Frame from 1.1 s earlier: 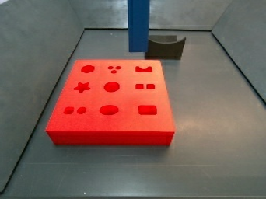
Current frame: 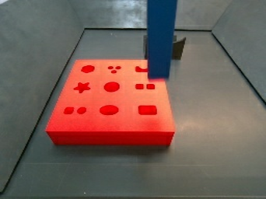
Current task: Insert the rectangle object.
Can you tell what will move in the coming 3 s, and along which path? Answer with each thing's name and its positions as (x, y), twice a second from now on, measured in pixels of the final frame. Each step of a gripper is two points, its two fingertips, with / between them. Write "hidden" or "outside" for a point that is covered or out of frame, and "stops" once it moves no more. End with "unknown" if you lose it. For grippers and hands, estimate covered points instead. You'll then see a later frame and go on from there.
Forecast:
blue rectangular peg: (161, 34) (162, 51) (163, 68) (159, 72) (155, 76) (153, 86) (152, 97)
robot gripper: outside outside (150, 52)/(181, 52) (145, 53)/(176, 52) (142, 58)/(171, 57) (142, 70)/(170, 70) (142, 82)/(168, 83)

